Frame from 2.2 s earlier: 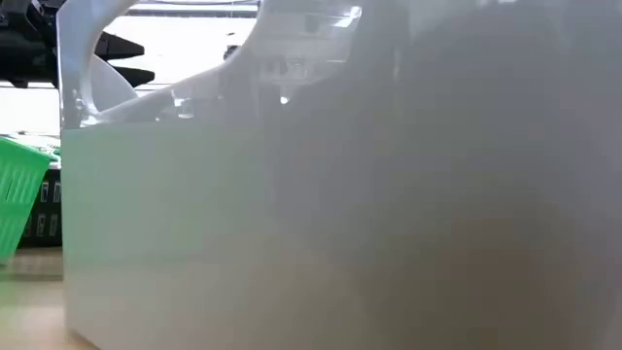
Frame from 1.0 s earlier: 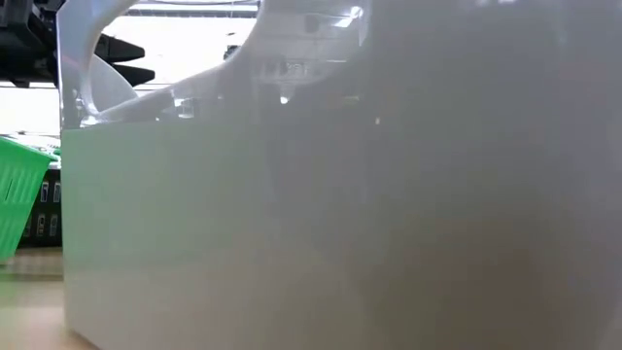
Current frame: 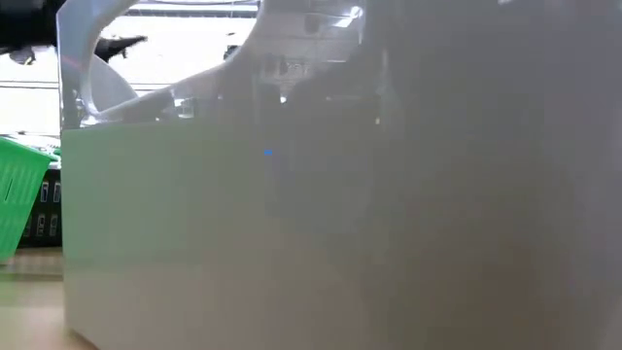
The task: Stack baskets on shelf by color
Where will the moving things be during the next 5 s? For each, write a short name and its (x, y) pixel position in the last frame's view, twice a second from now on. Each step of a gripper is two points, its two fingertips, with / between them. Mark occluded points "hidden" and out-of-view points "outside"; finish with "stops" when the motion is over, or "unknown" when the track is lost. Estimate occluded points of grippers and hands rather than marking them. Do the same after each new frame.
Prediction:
black robot gripper: (136, 41)/(147, 38) outside outside outside (160, 4)/(170, 8) (180, 22)/(192, 13) (200, 40)/(213, 18) (234, 66)/(251, 42) (276, 97)/(300, 78) (317, 128)/(346, 114) (324, 150)/(350, 138)

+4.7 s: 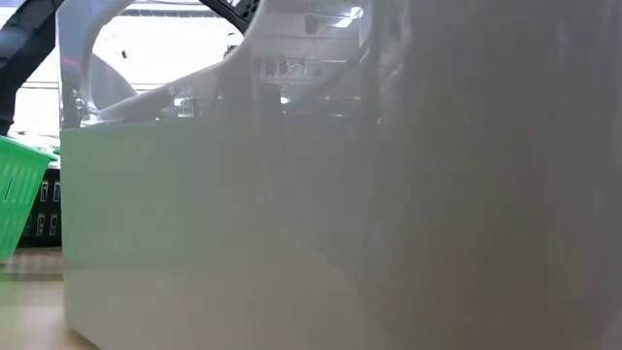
black robot gripper: (321, 141)/(350, 126) (326, 156)/(350, 146) (330, 149)/(348, 142) (337, 119)/(349, 114) (336, 95)/(346, 91) (325, 106)/(335, 102) (306, 134)/(316, 131) (290, 157)/(299, 154) (281, 168)/(291, 165) (273, 178)/(286, 176) (269, 180)/(290, 177)

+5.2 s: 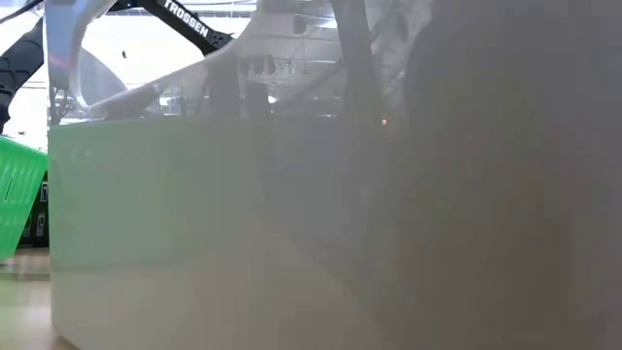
black robot gripper: (267, 180)/(292, 177) (272, 131)/(296, 128) (292, 112)/(316, 109) (285, 123)/(308, 121) (278, 128)/(296, 125) (282, 115)/(296, 112) (282, 107)/(296, 104) (277, 83)/(292, 80) (270, 69)/(285, 66) (272, 69)/(286, 66) (279, 79)/(294, 76)

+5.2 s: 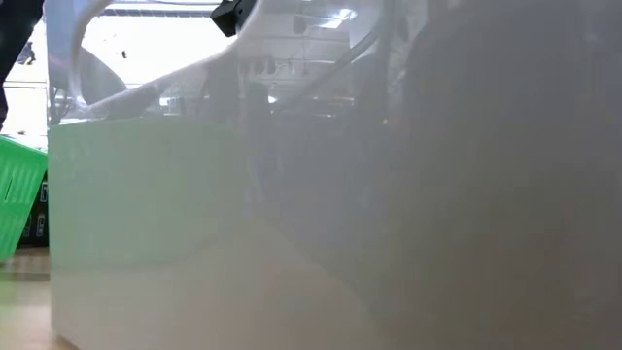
black robot gripper: (282, 83)/(296, 80) (286, 87)/(296, 84) (263, 95)/(271, 93) (230, 124)/(236, 122) (221, 136)/(227, 134) (219, 141)/(224, 139) (222, 146)/(229, 144) (223, 131)/(232, 129) (215, 118)/(225, 116) (202, 127)/(214, 125) (205, 154)/(215, 152)

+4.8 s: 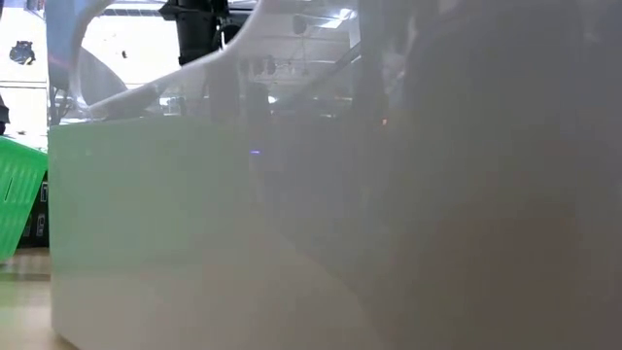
white plastic bin with handles: (342, 175) (342, 175) (342, 175) (342, 175) (339, 175) (332, 173) (354, 141) (346, 63) (300, 20) (260, 71) (242, 102)
green slotted basket: hidden hidden hidden hidden hidden hidden (142, 206) (129, 206) stops
black robot gripper: (204, 151)/(214, 149) (214, 140)/(224, 138) (225, 117)/(237, 115) outside outside (165, 219)/(214, 194) (233, 188)/(255, 173) (307, 112)/(317, 105) outside (231, 105)/(234, 100) (227, 114)/(231, 109)

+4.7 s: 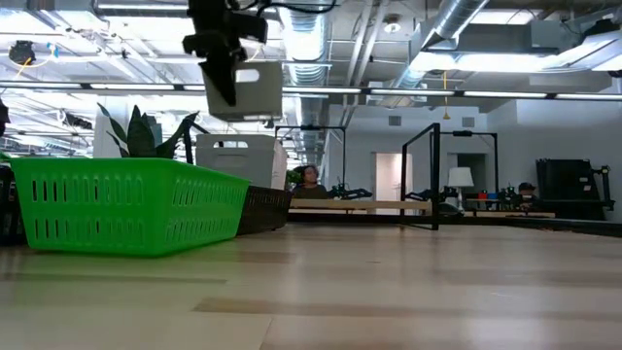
white plastic bin with handles: (244, 91) (241, 109) (239, 122) (239, 153) stops
green slotted basket: (129, 206) (129, 206) (129, 206) (129, 206) (129, 206) (129, 206) (129, 206) (129, 206) (133, 204) (154, 199) (178, 206)
black slotted basket: (39, 207) (39, 207) (39, 207) (39, 207) (39, 207) (39, 207) (39, 207) (39, 207) (42, 201) (89, 142) (222, 10)
black robot gripper: (231, 105)/(234, 100) (225, 120)/(229, 115) (222, 131)/(225, 126) (233, 105)/(227, 99) (192, 36)/(196, 30) (109, 41)/(115, 33) (38, 111)/(45, 101) (12, 156)/(17, 147) (0, 168)/(1, 162) (0, 146)/(4, 141) outside

